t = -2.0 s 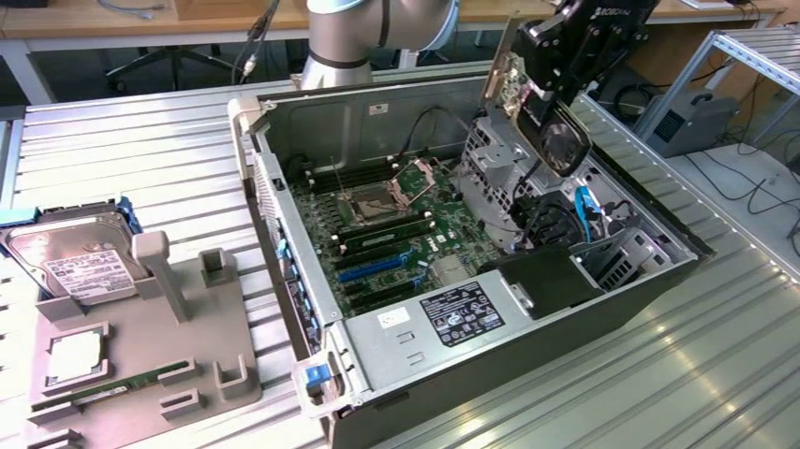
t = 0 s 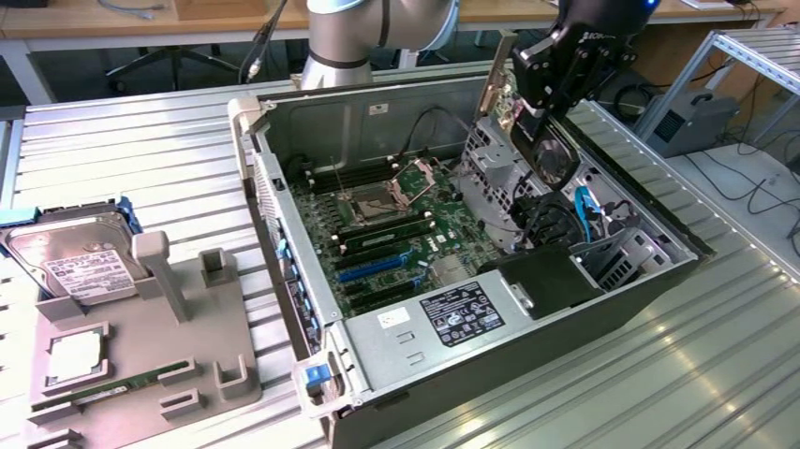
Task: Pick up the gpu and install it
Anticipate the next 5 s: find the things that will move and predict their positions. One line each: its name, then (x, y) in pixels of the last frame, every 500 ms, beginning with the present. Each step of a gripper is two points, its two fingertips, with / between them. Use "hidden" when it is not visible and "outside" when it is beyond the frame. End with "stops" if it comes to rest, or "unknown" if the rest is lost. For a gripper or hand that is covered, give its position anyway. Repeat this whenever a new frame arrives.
graphics card: (534, 131) (532, 131) (530, 130) (528, 130) (526, 130) (523, 131) (521, 133) stops
gripper: (550, 124)/(537, 126) (549, 123)/(536, 126) (547, 123)/(536, 127) (546, 122)/(536, 127) (543, 121)/(536, 128) (540, 121)/(536, 129) (537, 121)/(536, 131) stops

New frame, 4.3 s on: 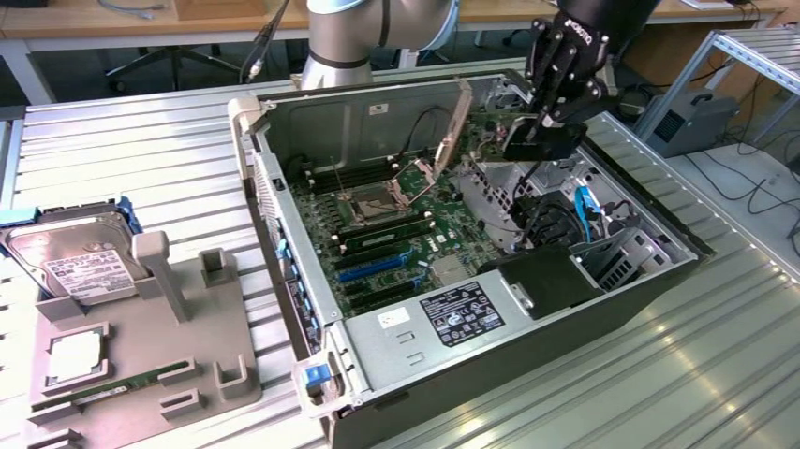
graphics card: (518, 136) (517, 137) (514, 138) (510, 139) (505, 141) (496, 145) (488, 150) (480, 154) (475, 160) (470, 165) (464, 170)
gripper: (532, 122)/(539, 133) (532, 123)/(539, 134) (530, 122)/(538, 134) (525, 125)/(532, 136) (520, 127)/(527, 138) (515, 129)/(522, 140) (508, 131)/(515, 143) (496, 140)/(503, 152) (486, 150)/(492, 162) (485, 151)/(492, 162) (479, 157)/(486, 169)

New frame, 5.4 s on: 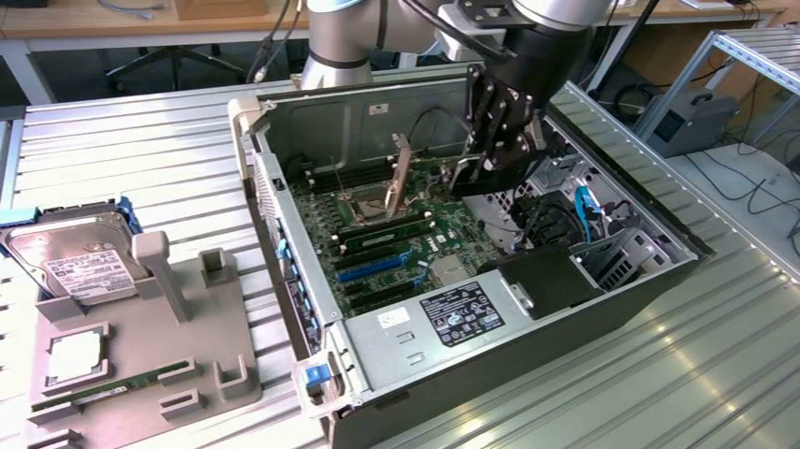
graphics card: (460, 175) (458, 178) (456, 180) (449, 185) (439, 191) (434, 193) (432, 195) stops
gripper: (476, 162)/(482, 173) (474, 165)/(480, 176) (473, 166)/(479, 178) (471, 170)/(477, 182) (457, 176)/(463, 188) (449, 180)/(454, 192) stops

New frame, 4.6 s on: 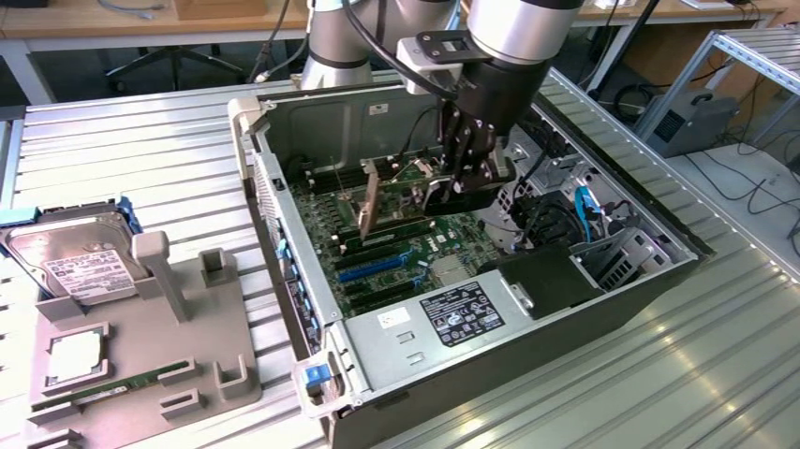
graphics card: (431, 197) (426, 198) (421, 200) (418, 201) (418, 202) (417, 203) stops
gripper: (448, 182)/(453, 194) (443, 183)/(448, 195) (436, 185)/(441, 197) (436, 186)/(441, 198) (435, 187)/(441, 199) (435, 187)/(440, 199) (434, 188)/(439, 200) stops

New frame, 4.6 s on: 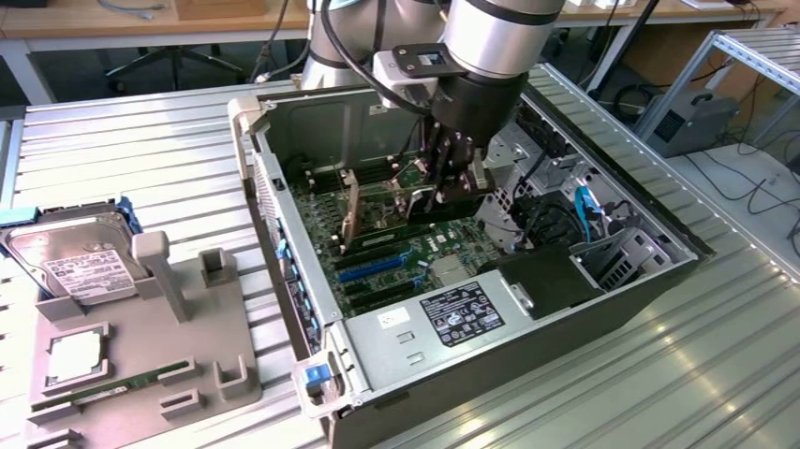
graphics card: (414, 207) (414, 208) (411, 210) (407, 214) (405, 216) (402, 218) (400, 221) (397, 223) (394, 225) stops
gripper: (431, 191)/(436, 203) (431, 192)/(436, 204) (429, 193)/(434, 205) (424, 196)/(429, 208) (420, 196)/(426, 207) (416, 200)/(422, 212) (410, 205)/(416, 217) (408, 207)/(414, 219) (408, 208)/(414, 220) stops

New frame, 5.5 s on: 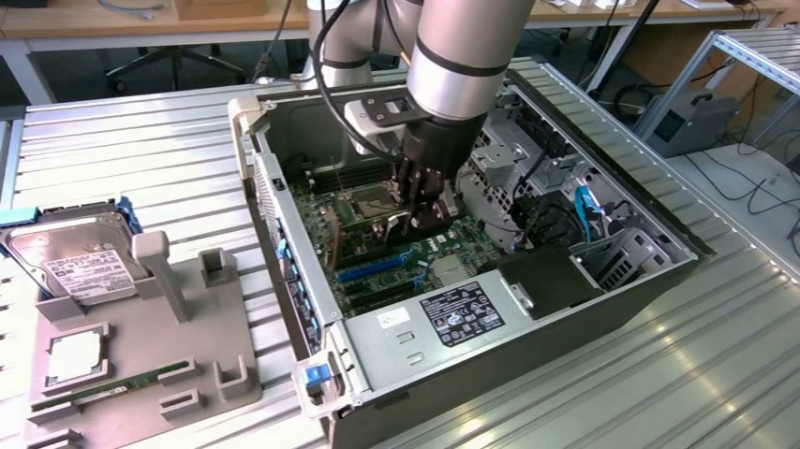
graphics card: (391, 231) (391, 232) (391, 232) (390, 233) (389, 234) (388, 235) (387, 236) (387, 237) (384, 239) (379, 242) (375, 246)
gripper: (406, 215)/(412, 226) (406, 216)/(412, 227) (405, 216)/(411, 227) (405, 217)/(411, 228) (405, 218)/(411, 229) (403, 219)/(409, 230) (401, 220)/(407, 231) (401, 220)/(407, 231) (401, 220)/(406, 232) (400, 222)/(406, 233) (392, 227)/(398, 238)

